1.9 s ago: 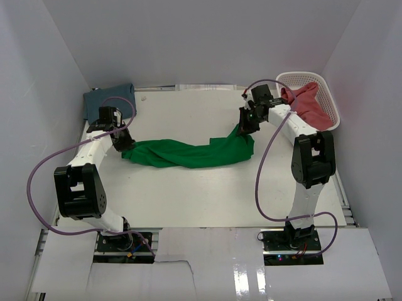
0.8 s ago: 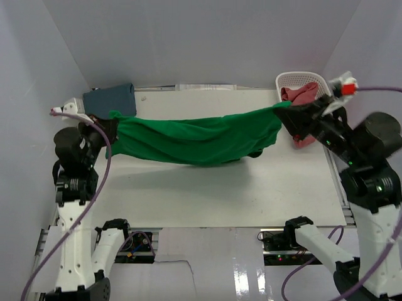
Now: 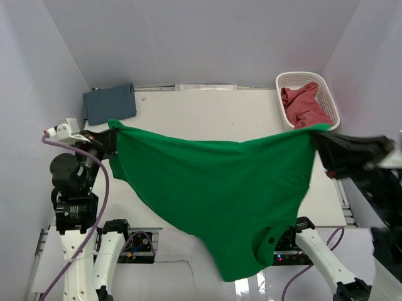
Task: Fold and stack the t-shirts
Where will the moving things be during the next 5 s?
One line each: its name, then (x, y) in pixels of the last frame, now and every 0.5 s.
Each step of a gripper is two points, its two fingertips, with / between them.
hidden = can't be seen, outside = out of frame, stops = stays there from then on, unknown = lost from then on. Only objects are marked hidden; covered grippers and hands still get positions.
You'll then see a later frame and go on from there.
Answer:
green t-shirt: (223, 190) (198, 202) (196, 179) (196, 181) (196, 181) (196, 181) (196, 181) (196, 181) (195, 179) (192, 170) (192, 169)
robot's left gripper: (115, 127)/(115, 127) (140, 161)/(140, 161) (141, 138)/(141, 138) (133, 157)/(148, 148) (130, 137)/(145, 128) (136, 149)/(149, 139) (142, 152)/(150, 145) (151, 142)/(151, 142) (151, 133)/(151, 133) (151, 114)/(151, 114) (141, 128)/(145, 127)
robot's right gripper: (310, 124)/(310, 124) (251, 137)/(251, 137) (246, 117)/(246, 117) (245, 121)/(245, 121) (245, 121)/(245, 121) (244, 122)/(244, 122) (244, 122)/(244, 122) stops

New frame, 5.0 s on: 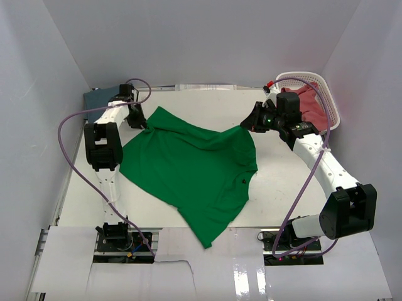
green t-shirt: (192, 169) (192, 169) (192, 169) (192, 169) (192, 169) (191, 169) (191, 168) (191, 163) (192, 146) (203, 136) (215, 133)
robot's left gripper: (141, 128)/(145, 127) (143, 123)/(146, 122) (147, 102)/(155, 99) (155, 110)/(162, 107) (159, 107)/(166, 105) (165, 106)/(170, 106) (167, 105)/(167, 105) (165, 103)/(165, 103) (130, 69)/(130, 69) (110, 81)/(110, 81) (109, 104)/(109, 104)
robot's right gripper: (241, 124)/(241, 124) (241, 124)/(241, 124) (241, 122)/(241, 122) (242, 121)/(242, 121) (242, 121)/(242, 121) (241, 121)/(241, 121) (241, 121)/(241, 121) (247, 121)/(247, 121) (259, 110)/(259, 110) (286, 93)/(286, 93) (284, 62)/(284, 62)

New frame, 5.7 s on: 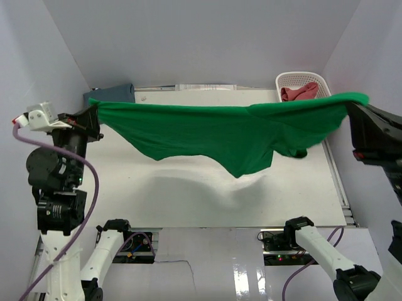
green t-shirt: (232, 129) (236, 158) (233, 179) (227, 180) (220, 180) (212, 181) (213, 183) (213, 185) (208, 180) (204, 170) (201, 160)
robot's left gripper: (93, 103)/(93, 103) (73, 111)/(73, 111) (78, 117)/(78, 117) (87, 132)/(87, 132) (85, 138)/(85, 138) (89, 140)/(89, 140) (92, 142)/(92, 142) (88, 143)/(88, 143) (113, 126)/(113, 126) (136, 125)/(136, 125) (140, 112)/(140, 112)
robot's right gripper: (349, 92)/(349, 92) (384, 122)/(384, 122) (400, 133)/(400, 133) (371, 113)/(371, 113) (352, 118)/(352, 118) (307, 116)/(307, 116) (309, 121)/(309, 121) (317, 126)/(317, 126) (277, 94)/(277, 94) (244, 94)/(244, 94) (236, 86)/(236, 86)

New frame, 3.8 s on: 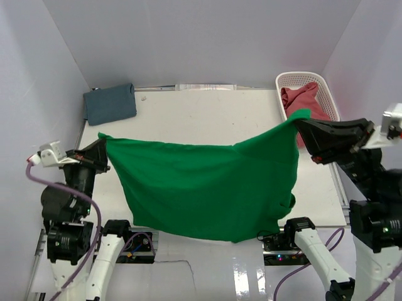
green t-shirt: (209, 184) (206, 175) (203, 165) (198, 159) (193, 156) (190, 153) stops
robot's left gripper: (103, 136)/(103, 136) (127, 120)/(127, 120) (139, 115)/(139, 115) (138, 116)/(138, 116) (122, 110)/(122, 110) (129, 112)/(129, 112) (130, 113)/(130, 113) (130, 113)/(130, 113) (132, 114)/(132, 114) (129, 113)/(129, 113) (126, 113)/(126, 113)
robot's right gripper: (294, 112)/(294, 112) (254, 85)/(254, 85) (239, 85)/(239, 85) (234, 103)/(234, 103) (235, 104)/(235, 104) (231, 86)/(231, 86) (223, 96)/(223, 96) (224, 106)/(224, 106) (227, 94)/(227, 94) (230, 105)/(230, 105) (234, 104)/(234, 104)

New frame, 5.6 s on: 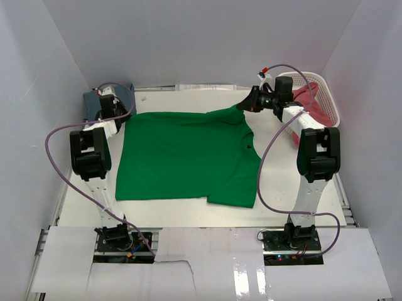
green t-shirt: (190, 156) (189, 157) (189, 157) (189, 159) (189, 161) (189, 162) (189, 163) (189, 163) (189, 164) stops
robot's left gripper: (129, 113)/(129, 113) (128, 108)/(128, 108) (124, 110)/(124, 110) (127, 113)/(127, 113) (131, 121)/(131, 121) (129, 121)/(129, 121) (125, 121)/(125, 121) (125, 122)/(125, 122) (124, 123)/(124, 123) (126, 128)/(126, 128) (129, 137)/(129, 137)
robot's right gripper: (237, 106)/(237, 106) (238, 111)/(238, 111) (238, 110)/(238, 110) (238, 113)/(238, 113) (239, 114)/(239, 114) (242, 116)/(242, 116) (242, 121)/(242, 121) (243, 123)/(243, 123) (244, 125)/(244, 125) (242, 138)/(242, 138) (243, 149)/(243, 149)

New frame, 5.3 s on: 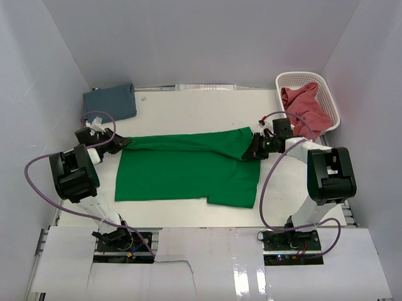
green t-shirt: (190, 167) (191, 168) (195, 167) (195, 167) (195, 167) (196, 166) (197, 165) (196, 164) (196, 163) (199, 158) (201, 152)
robot's left gripper: (130, 141)/(131, 140) (125, 135)/(127, 134) (118, 142)/(128, 133) (123, 129)/(133, 122) (142, 129)/(151, 123) (143, 130)/(152, 124) (143, 131)/(152, 124) (143, 140)/(153, 134) (145, 141)/(154, 133) (147, 135)/(155, 127) (150, 129)/(157, 121)
robot's right gripper: (242, 157)/(243, 157) (237, 161)/(247, 165) (240, 158)/(252, 162) (245, 140)/(255, 143) (243, 133)/(243, 133) (244, 135)/(244, 135) (243, 131)/(243, 131) (243, 131)/(243, 131) (244, 131)/(244, 131) (248, 129)/(248, 129) (251, 120)/(251, 120)

